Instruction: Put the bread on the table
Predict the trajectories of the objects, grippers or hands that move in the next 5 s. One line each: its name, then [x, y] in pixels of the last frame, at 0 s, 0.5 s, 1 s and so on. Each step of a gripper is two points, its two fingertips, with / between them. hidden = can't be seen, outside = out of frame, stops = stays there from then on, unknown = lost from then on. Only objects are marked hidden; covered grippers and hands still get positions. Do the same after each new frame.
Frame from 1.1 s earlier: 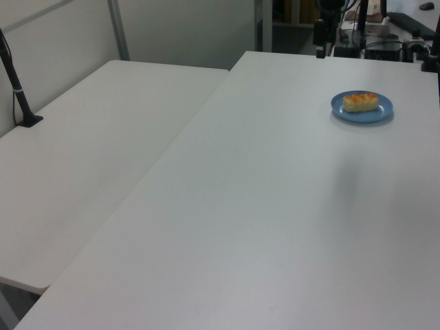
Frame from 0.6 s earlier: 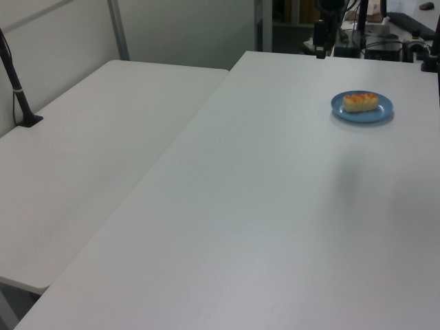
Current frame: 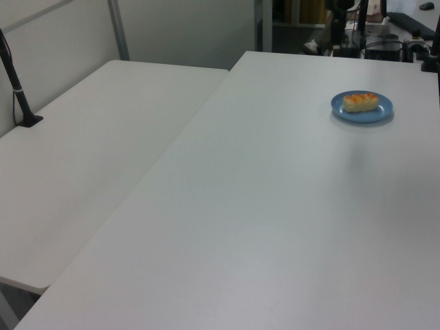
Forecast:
yellow bread with orange top: [361, 102] [361, 102] [361, 102] [361, 102] [360, 102] [360, 102] [360, 102] [354, 91] [327, 80] [298, 96] [296, 100]
gripper: [342, 43]/[338, 57] [363, 54]/[363, 67] [362, 79]/[365, 92] [357, 89]/[360, 102] [366, 81]/[371, 93] [361, 92]/[367, 103] [361, 99]/[364, 105] [359, 92]/[360, 96] [332, 77]/[331, 81] [302, 95]/[299, 99] [304, 87]/[296, 99]

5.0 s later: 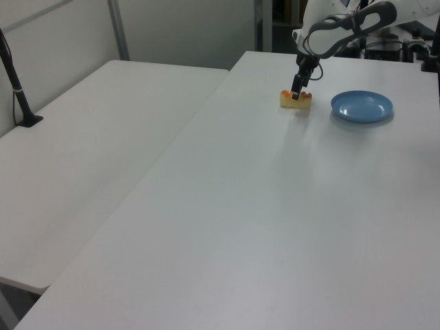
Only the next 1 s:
gripper: [304, 88]/[296, 99] [292, 72]/[282, 84] [307, 57]/[296, 71]

